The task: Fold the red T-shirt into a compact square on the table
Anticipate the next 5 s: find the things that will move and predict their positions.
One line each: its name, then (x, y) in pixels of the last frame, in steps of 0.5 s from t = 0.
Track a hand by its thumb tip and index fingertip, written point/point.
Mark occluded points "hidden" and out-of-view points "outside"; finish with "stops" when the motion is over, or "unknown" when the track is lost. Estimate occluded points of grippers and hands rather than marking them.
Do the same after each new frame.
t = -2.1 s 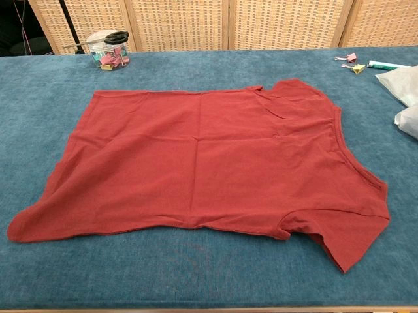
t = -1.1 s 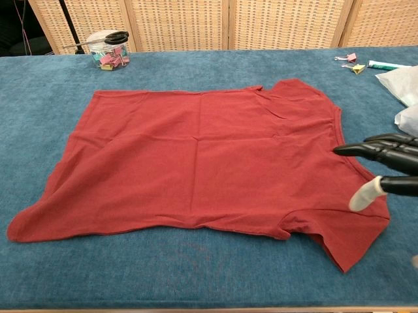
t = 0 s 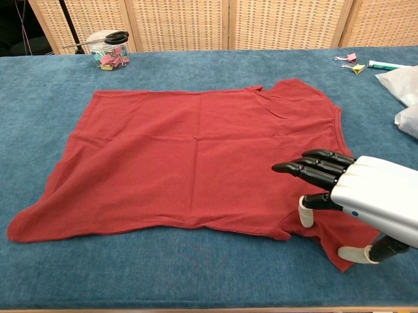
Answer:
left robot hand: outside outside outside outside outside (3, 232)/(21, 187) (13, 234)/(33, 197) (21, 224)/(30, 204) (21, 212)/(22, 202) (19, 203)/(19, 195) (14, 206)/(14, 197)
right robot hand: (339, 252)/(308, 226) (325, 236)/(314, 229) (317, 229)/(312, 228) (317, 223)/(311, 222) (322, 218)/(316, 216) (325, 217)/(320, 215) (328, 216)/(323, 214) (333, 213)/(327, 210) (339, 208)/(334, 207) (344, 207)/(338, 205) (352, 217)/(345, 215)

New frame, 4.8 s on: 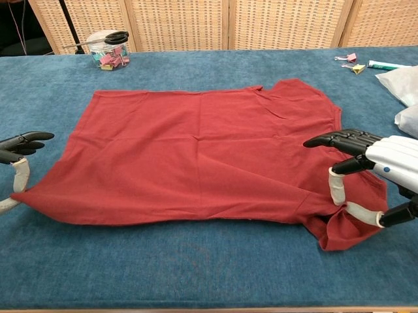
red T-shirt: (212, 162) (203, 173) (196, 194) (195, 216) (196, 225) (204, 202) (209, 179) (204, 168) (198, 155) (198, 152) (199, 155)
left robot hand: (19, 200)/(19, 192) (5, 214)/(5, 206) (0, 239)/(0, 229) (0, 268)/(0, 258) (0, 281)/(0, 271) (0, 218)/(0, 209) (17, 141)/(14, 134) (39, 121)/(37, 114) (47, 118)/(44, 111) (55, 121)/(52, 115) (56, 110)/(74, 88)
right robot hand: (346, 206)/(340, 203) (361, 234)/(354, 233) (387, 275)/(379, 277) (413, 307)/(407, 309) (417, 312)/(416, 312) (400, 229)/(395, 227) (351, 149)/(345, 147) (317, 117)/(312, 115) (312, 104)/(307, 102) (312, 103)/(308, 101) (326, 113)/(300, 68)

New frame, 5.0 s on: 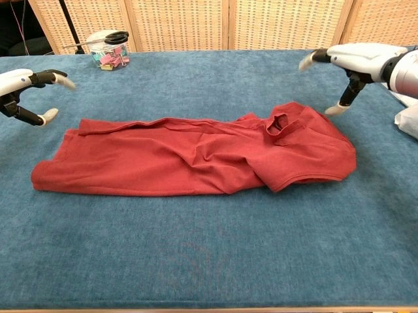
red T-shirt: (199, 155) (199, 155) (199, 155) (199, 155) (199, 155) (199, 155) (199, 155) (199, 155) (199, 156) (198, 155) (179, 156)
left robot hand: (56, 110)/(74, 88) (37, 115)/(54, 78) (7, 120)/(18, 75) outside (0, 173)/(11, 127) (16, 186)/(48, 152) (32, 194)/(59, 167) (44, 196)/(65, 176) (47, 188)/(57, 181) (44, 180)/(54, 175) (9, 161)/(15, 155)
right robot hand: (326, 113)/(300, 68) (371, 85)/(347, 17) outside outside outside outside outside outside outside outside outside

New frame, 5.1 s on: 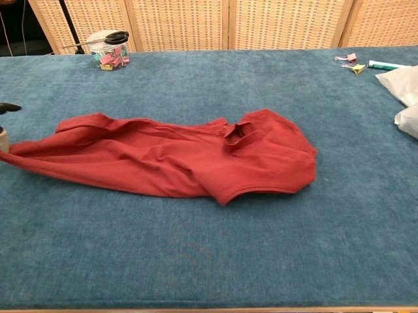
red T-shirt: (174, 156) (101, 156) (78, 158) (69, 156) (68, 151) (75, 155) (79, 159) (81, 161) stops
left robot hand: (0, 156)/(6, 151) outside outside outside (19, 93)/(32, 89) (55, 121)/(69, 121) (97, 157)/(112, 160) (101, 173)/(125, 140) (79, 176)/(116, 93) (42, 175)/(75, 107) (47, 182)/(77, 127)

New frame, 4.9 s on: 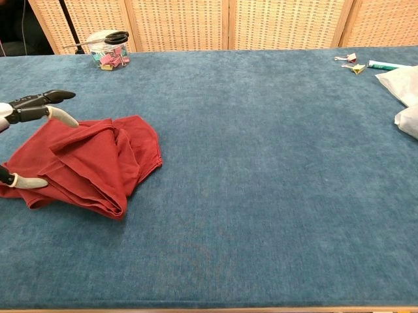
red T-shirt: (84, 163) (84, 163) (83, 163) (83, 162) (83, 162) (84, 162) (86, 162) (87, 161) (89, 161) (92, 161) (93, 162)
left robot hand: (47, 183)/(78, 125) (49, 175)/(72, 140) (54, 165)/(66, 150) (56, 160)/(59, 155) (59, 151)/(61, 146) (88, 131)/(91, 127) (122, 128)/(125, 123) (142, 115)/(146, 111) (159, 117)/(162, 114) (173, 122)/(198, 92) (179, 118)/(214, 57)

